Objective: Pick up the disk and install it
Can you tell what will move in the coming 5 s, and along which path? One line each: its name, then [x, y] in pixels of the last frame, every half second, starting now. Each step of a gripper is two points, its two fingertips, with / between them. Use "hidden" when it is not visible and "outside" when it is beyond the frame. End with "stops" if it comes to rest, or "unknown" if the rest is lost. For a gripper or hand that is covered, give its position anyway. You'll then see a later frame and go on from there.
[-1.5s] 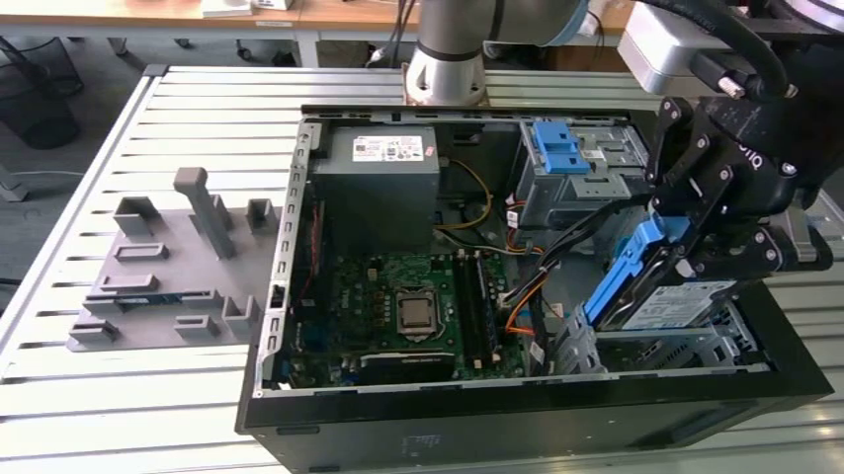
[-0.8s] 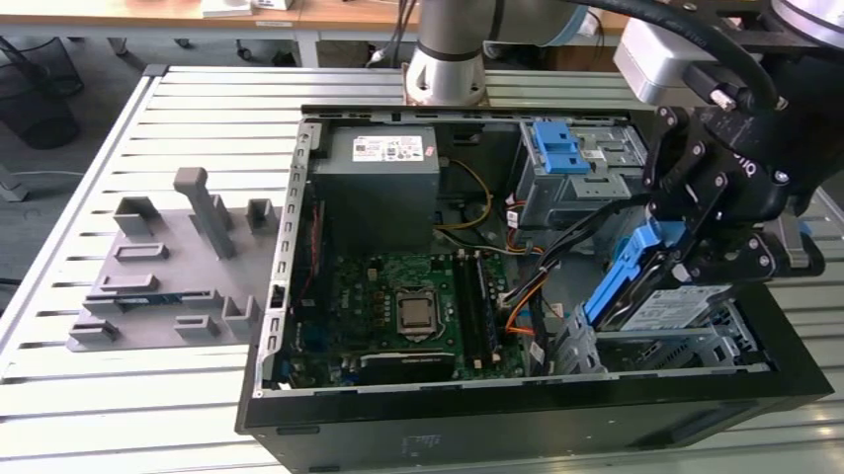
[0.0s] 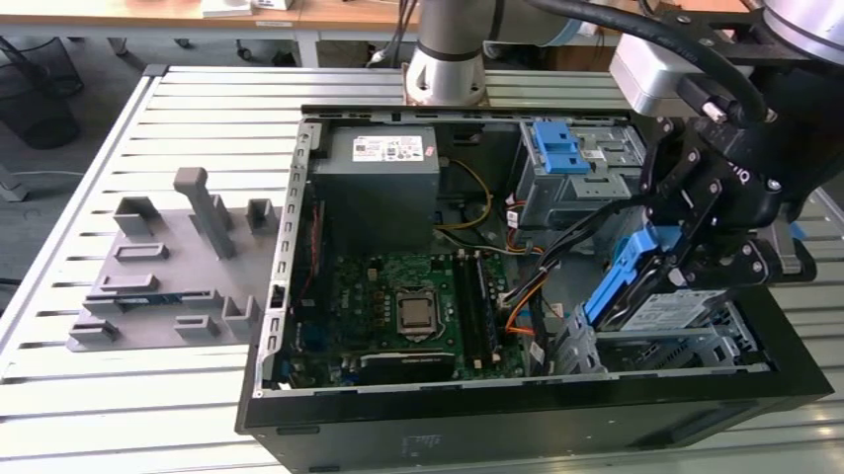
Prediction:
hard disk in blue caddy: [673, 283] [671, 285] [668, 287] [666, 289] [663, 292] [660, 296] [657, 299] [654, 303] [652, 306] stops
gripper: [644, 255]/[658, 286] [644, 256]/[658, 286] [643, 258]/[656, 288] [640, 261]/[653, 291] [638, 264]/[651, 294] [635, 269]/[648, 298] [631, 274]/[643, 303] [628, 278]/[640, 307] [626, 281]/[638, 310] [624, 284]/[635, 313] [622, 287]/[633, 315]

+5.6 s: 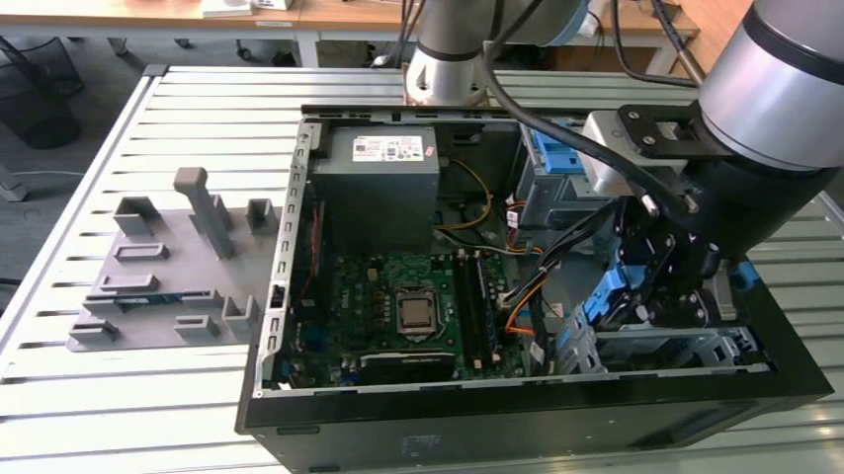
hard disk in blue caddy: [646, 313] [645, 315] [643, 317] [642, 319] [639, 322] [628, 333] stops
gripper: [619, 290]/[630, 318] [618, 292]/[629, 320] [618, 292]/[628, 320] [617, 293]/[628, 321] [615, 292]/[628, 326] [614, 287]/[630, 330] [615, 294]/[627, 324] [619, 304]/[622, 314] stops

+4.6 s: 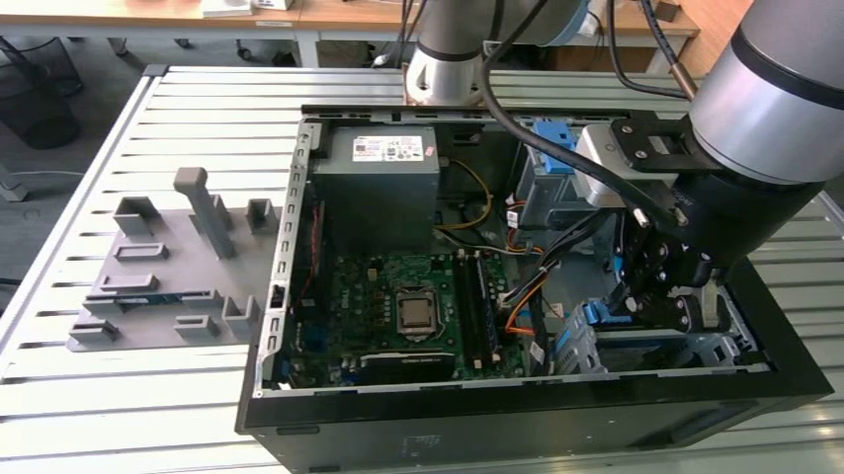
gripper: [620, 309]/[621, 309] [620, 309]/[621, 309] [625, 309]/[625, 309] [643, 308]/[644, 308] [650, 304]/[650, 305] [658, 295]/[658, 296] [668, 293]/[668, 293] [686, 289]/[686, 290] [693, 284]/[693, 285] [693, 275]/[693, 275] [693, 265]/[693, 266]

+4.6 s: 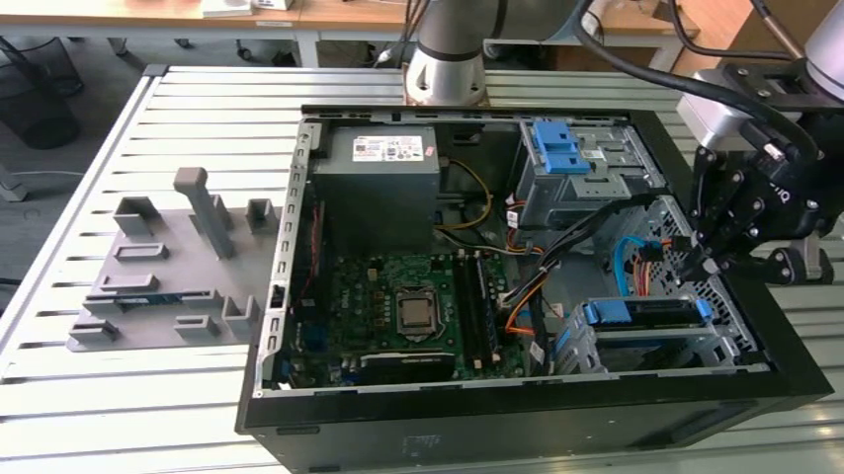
gripper: [693, 272]/[693, 273] [693, 264]/[693, 264] [692, 257]/[693, 257] [689, 250]/[690, 250] [687, 246]/[690, 250] [680, 232]/[686, 245] [675, 228]/[682, 241] stops

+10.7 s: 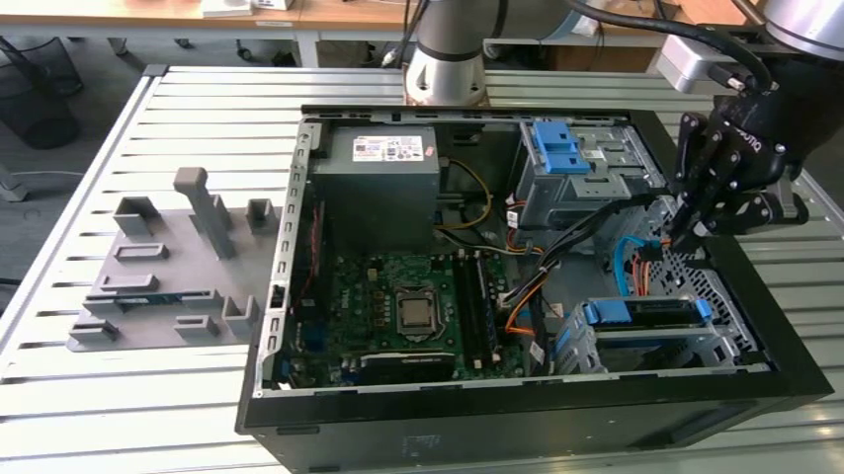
gripper: [679, 234]/[686, 245] [680, 233]/[687, 244] [680, 235]/[687, 246] [680, 241]/[683, 246] [678, 242]/[681, 247] [676, 245]/[679, 250] [680, 253]/[682, 258] [684, 263]/[687, 269] [683, 268]/[686, 274] [680, 274]/[683, 279] [676, 270]/[679, 276]

